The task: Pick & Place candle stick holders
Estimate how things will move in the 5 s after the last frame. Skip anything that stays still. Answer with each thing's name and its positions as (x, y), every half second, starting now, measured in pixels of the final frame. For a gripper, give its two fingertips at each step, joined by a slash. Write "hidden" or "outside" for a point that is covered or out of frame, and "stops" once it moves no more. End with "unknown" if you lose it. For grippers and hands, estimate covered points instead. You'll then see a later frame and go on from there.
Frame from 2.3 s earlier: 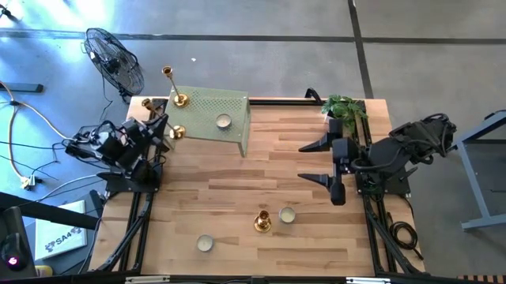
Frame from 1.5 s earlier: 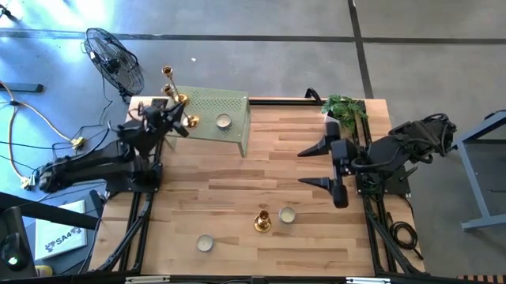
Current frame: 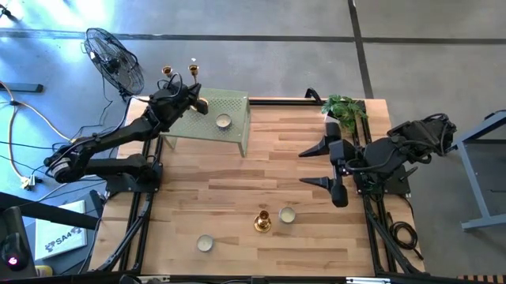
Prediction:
robot's left gripper: (200, 83)/(201, 83) (195, 80)/(196, 80) (200, 82)/(200, 82) (200, 83)/(200, 83) (199, 86)/(203, 88) (200, 88)/(205, 91) (205, 93)/(210, 97) (204, 92)/(210, 97) (198, 92)/(204, 97) (194, 104)/(199, 109) (192, 128)/(195, 134)

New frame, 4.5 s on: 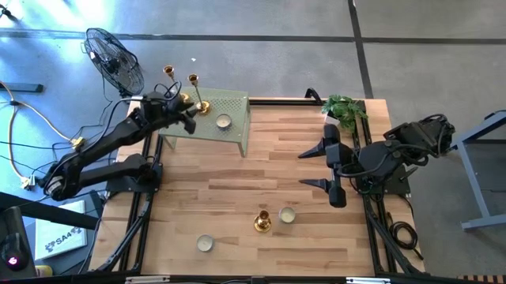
robot's left gripper: (194, 104)/(199, 109) (192, 128)/(195, 134) (194, 145)/(194, 152) (200, 163)/(199, 171) (201, 168)/(200, 176) stops
robot's right gripper: (299, 181)/(298, 159) (299, 181)/(298, 158) (296, 177)/(297, 154) (301, 166)/(308, 148) (312, 182)/(322, 171) (300, 198)/(312, 189) (293, 212)/(303, 205) (289, 221)/(298, 213) (286, 219)/(294, 211) stops

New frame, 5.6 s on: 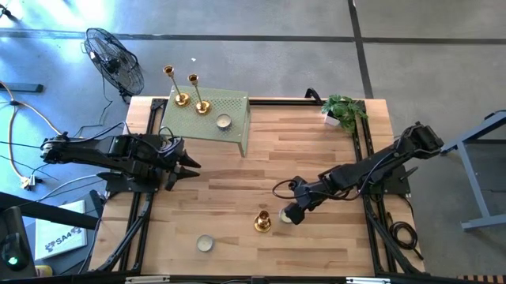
robot's right gripper: (286, 216)/(294, 208) (284, 217)/(295, 206) (287, 222)/(295, 208) (293, 216)/(294, 195) (295, 223)/(288, 202) (291, 222)/(283, 202) (290, 225)/(283, 204) stops

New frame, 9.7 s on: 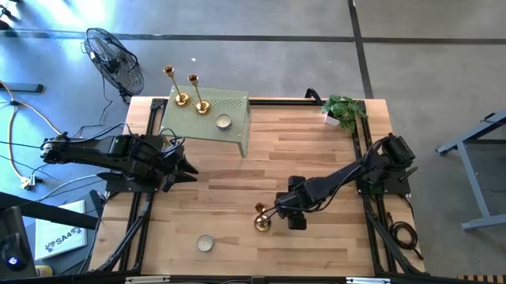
white candle in glass holder: hidden hidden hidden hidden hidden hidden (280, 179) (278, 176) (277, 174) (275, 171) (266, 169)
robot's left gripper: (198, 174)/(196, 180) (198, 174)/(196, 180) (198, 174)/(196, 180) (198, 174)/(196, 181) (201, 171)/(199, 178) (200, 170)/(197, 179) (202, 161)/(201, 170) (195, 167)/(194, 176) (217, 165)/(215, 173) (221, 164)/(219, 169) (233, 164)/(230, 168)
robot's right gripper: (289, 214)/(290, 199) (291, 211)/(292, 195) (293, 209)/(294, 193) (289, 196)/(290, 180) (282, 188)/(283, 172) (282, 190)/(283, 173) (279, 188)/(280, 171) (278, 187)/(279, 170) (278, 187)/(279, 170) (275, 179)/(275, 162) (265, 179)/(264, 161)

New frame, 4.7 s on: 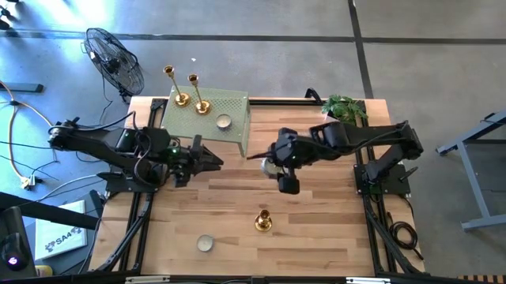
white candle in glass holder: (270, 166) (264, 170) (260, 172) stops
robot's left gripper: (224, 164)/(221, 169) (235, 164)/(233, 169) (238, 164)/(236, 169) (239, 163)/(236, 168) (239, 163)/(236, 168) (239, 161)/(237, 168) (239, 158)/(238, 164) (239, 160)/(237, 165) (239, 163)/(237, 168) (235, 174)/(232, 179) (224, 172)/(221, 180)
robot's right gripper: (270, 177)/(270, 159) (262, 181)/(261, 163) stops

